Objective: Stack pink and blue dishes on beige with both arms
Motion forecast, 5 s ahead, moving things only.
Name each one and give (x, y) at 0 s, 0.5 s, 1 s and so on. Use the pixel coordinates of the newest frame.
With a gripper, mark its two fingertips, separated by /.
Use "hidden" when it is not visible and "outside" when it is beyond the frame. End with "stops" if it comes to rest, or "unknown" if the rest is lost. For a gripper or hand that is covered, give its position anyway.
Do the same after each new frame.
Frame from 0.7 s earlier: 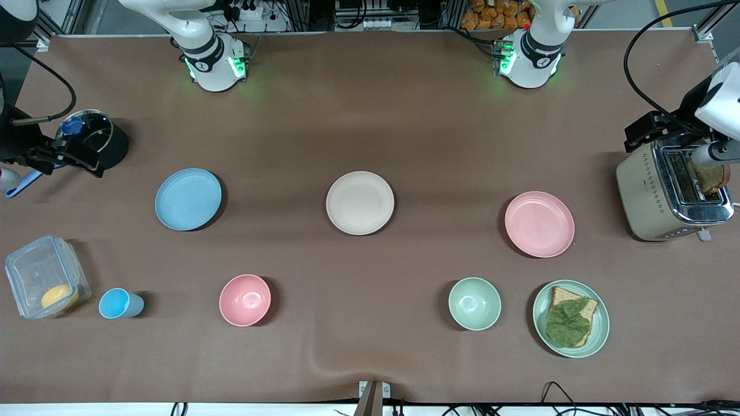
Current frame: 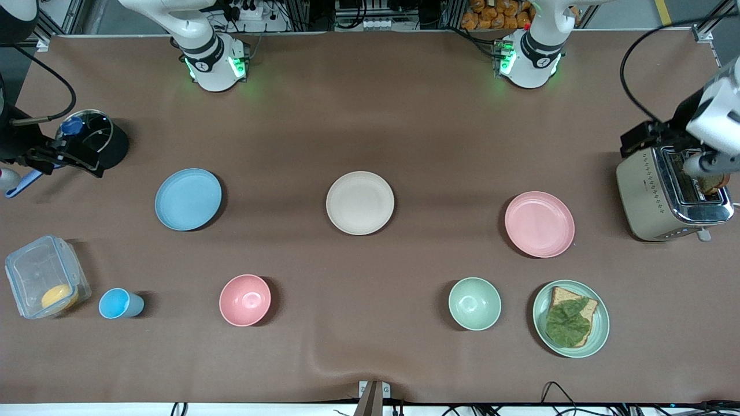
pink plate: (540, 224) (540, 224) (540, 224) (540, 224) (540, 224) (541, 224) (542, 225) (532, 230) (498, 225) (448, 216) (398, 208)
robot's left gripper: (624, 155)/(672, 150) (596, 196)/(634, 191) (579, 210)/(612, 204) (566, 218)/(596, 212) (561, 220)/(586, 215) (562, 220)/(579, 217) (568, 220)/(572, 219) (566, 226)/(568, 226) (528, 219)/(529, 219) (436, 203)/(438, 203) (399, 200)/(401, 200)
robot's right gripper: (54, 171)/(100, 173) (54, 171)/(100, 173) (52, 175)/(96, 180) (81, 187)/(119, 193) (99, 197)/(131, 198) (120, 198)/(146, 196) (140, 199)/(164, 196) (158, 199)/(171, 197) (166, 196)/(167, 196) (161, 199)/(162, 199) (159, 200)/(159, 200)

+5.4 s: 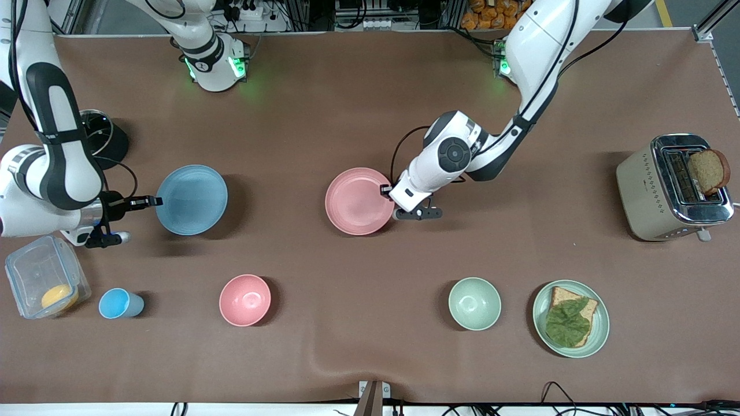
blue plate: (191, 200) (201, 200) (234, 200) (292, 196) (338, 195) (357, 198) stops
robot's left gripper: (390, 198)/(392, 198) (389, 199)/(391, 199) (382, 203)/(401, 203) (443, 227)/(477, 223) (518, 220)/(558, 214) (549, 193)/(595, 184) (574, 183)/(621, 174) (599, 175)/(647, 168) (607, 160)/(657, 155) stops
robot's right gripper: (160, 201)/(160, 201) (164, 199)/(165, 199) (197, 199)/(198, 199) (258, 190)/(259, 190) (308, 189)/(309, 189) (327, 190)/(328, 190) (313, 193)/(332, 196) (221, 210)/(250, 216) (146, 216)/(179, 220) (100, 199)/(139, 202) (66, 169)/(108, 173)

